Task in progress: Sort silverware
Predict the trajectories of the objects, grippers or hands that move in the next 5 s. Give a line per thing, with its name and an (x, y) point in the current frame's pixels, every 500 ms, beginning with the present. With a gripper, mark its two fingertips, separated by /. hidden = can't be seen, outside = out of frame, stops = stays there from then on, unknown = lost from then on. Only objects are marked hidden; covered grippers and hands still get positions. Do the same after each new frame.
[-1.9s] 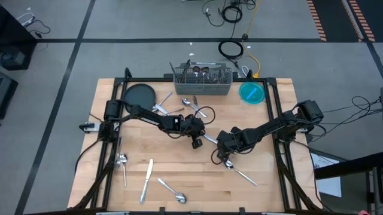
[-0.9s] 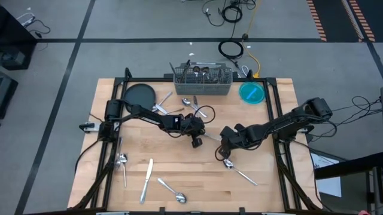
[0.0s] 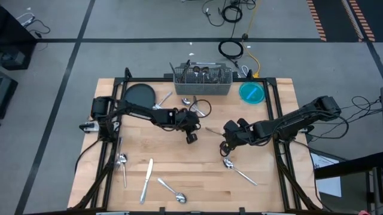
silver table knife: (221, 134) (217, 109) (201, 83) (188, 78) (184, 79) (183, 79) hidden hidden hidden (175, 70) (175, 70)
robot's left gripper: (197, 127)/(197, 127) (191, 120)/(191, 121) (175, 109)/(175, 110) (159, 101)/(159, 102) (158, 101)/(158, 102) (158, 101)/(158, 102) (158, 101)/(158, 102) (157, 102)/(157, 103) (156, 101)/(157, 102) (156, 97)/(156, 98) (164, 90)/(164, 91)
robot's right gripper: (223, 135)/(223, 135) (221, 110)/(221, 110) (204, 79)/(204, 79) (194, 78)/(194, 78) (198, 77)/(198, 77) (195, 76)/(195, 76) (192, 81)/(192, 81) (187, 73)/(187, 73) stops

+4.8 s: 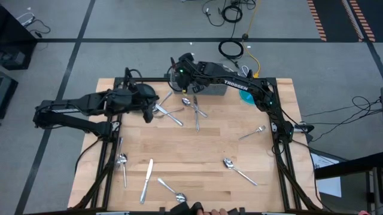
robot's left gripper: (159, 96)/(159, 97) (171, 88)/(172, 89) (177, 78)/(179, 83) (181, 76)/(183, 81) (183, 76)/(184, 80) (183, 73)/(183, 74) (181, 72)/(181, 73) (179, 70)/(179, 70) (177, 65)/(177, 65) (174, 70)/(174, 70) (174, 73)/(176, 74)
robot's right gripper: (187, 72)/(187, 72) (188, 74)/(188, 74) (188, 76)/(188, 76) (188, 75)/(188, 75) (186, 76)/(186, 76) (184, 76)/(184, 76) (188, 74)/(187, 70) (208, 65)/(209, 57) (213, 59)/(216, 50) (215, 60)/(217, 52) (212, 63)/(215, 55)

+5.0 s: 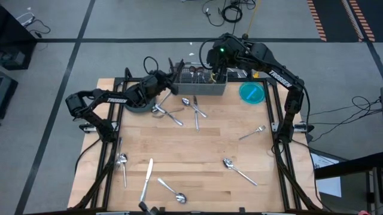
silver spoon: (238, 171) (238, 171) (238, 171) (238, 171) (238, 171) (237, 167) (227, 143) (214, 91) (205, 67) (197, 61) (197, 62)
robot's left gripper: (174, 73)/(177, 74) (175, 71)/(178, 74) (134, 86)/(132, 91) (132, 88)/(130, 93) (138, 90)/(137, 94) (139, 90)/(138, 95) (135, 90)/(133, 94) stops
robot's right gripper: (212, 64)/(214, 55) (219, 77)/(220, 68) (232, 136)/(233, 130) (236, 171)/(239, 166) (232, 170)/(237, 164) (235, 167)/(236, 166) (222, 141)/(222, 141) (202, 89)/(202, 89) (198, 58)/(198, 58) (190, 57)/(190, 57) (194, 60)/(194, 60)

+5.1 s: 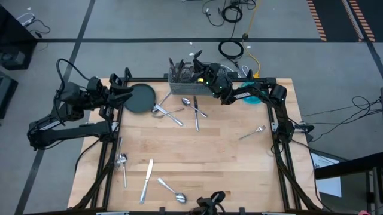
silver spoon: (197, 62) (196, 63) (195, 69) (193, 74) (193, 75) (193, 76) stops
robot's left gripper: (134, 89)/(133, 94) (134, 89)/(133, 94) (134, 89)/(133, 94) (134, 89)/(133, 94) (134, 89)/(133, 94) (134, 89)/(133, 94) (134, 89)/(133, 94) (137, 91)/(136, 96) (139, 92)/(138, 96) (142, 125)/(139, 129) (158, 153)/(156, 157)
robot's right gripper: (195, 59)/(195, 59) (194, 60)/(195, 60) (193, 62)/(194, 62) (188, 70)/(189, 70) (186, 75)/(187, 75) (186, 75)/(187, 75) (189, 65)/(191, 65) (223, 108)/(224, 106) (256, 122)/(258, 121) (228, 140)/(230, 140) (231, 148)/(232, 147)

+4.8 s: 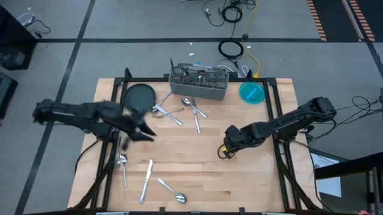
silver table knife: (147, 180) (147, 180) (147, 180) (143, 178) (140, 176) (139, 176) (139, 176) (138, 176) (137, 176) (140, 172) (148, 165)
robot's left gripper: (157, 137)/(155, 141) (149, 167)/(149, 171) (143, 184)/(146, 185) (143, 183)/(147, 185) (136, 174)/(140, 176) (141, 175)/(145, 176) (145, 175)/(146, 175) (146, 175)/(146, 175) (124, 196)/(124, 196) (138, 187)/(138, 187) (167, 157)/(167, 157)
robot's right gripper: (230, 146)/(231, 145) (233, 152)/(233, 151) (233, 153)/(233, 152) (232, 151)/(232, 150) (228, 153)/(228, 152) (224, 153)/(225, 152) stops

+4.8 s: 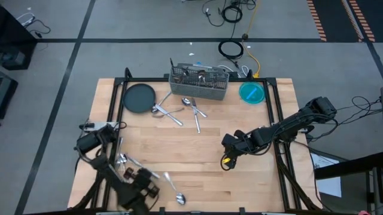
silver table knife: (142, 167) (155, 162) (165, 158) (166, 158) (167, 155) (169, 152) (170, 152) (174, 151) stops
robot's left gripper: (152, 172)/(152, 172) (179, 142)/(179, 142) (159, 142)/(159, 142) (161, 143)/(161, 143) (181, 137)/(181, 137) (175, 124)/(175, 124) (175, 137)/(175, 137) (196, 143)/(196, 143) (182, 131)/(182, 131) (151, 134)/(151, 134) (147, 136)/(147, 136)
robot's right gripper: (225, 153)/(225, 152) (223, 150)/(223, 149) (222, 149)/(222, 148) (222, 150)/(223, 149) (223, 150)/(223, 148) (221, 147)/(222, 146) (221, 147)/(221, 145) (221, 147)/(222, 146) (205, 151)/(205, 150) (187, 154)/(187, 154) (192, 154)/(192, 154)

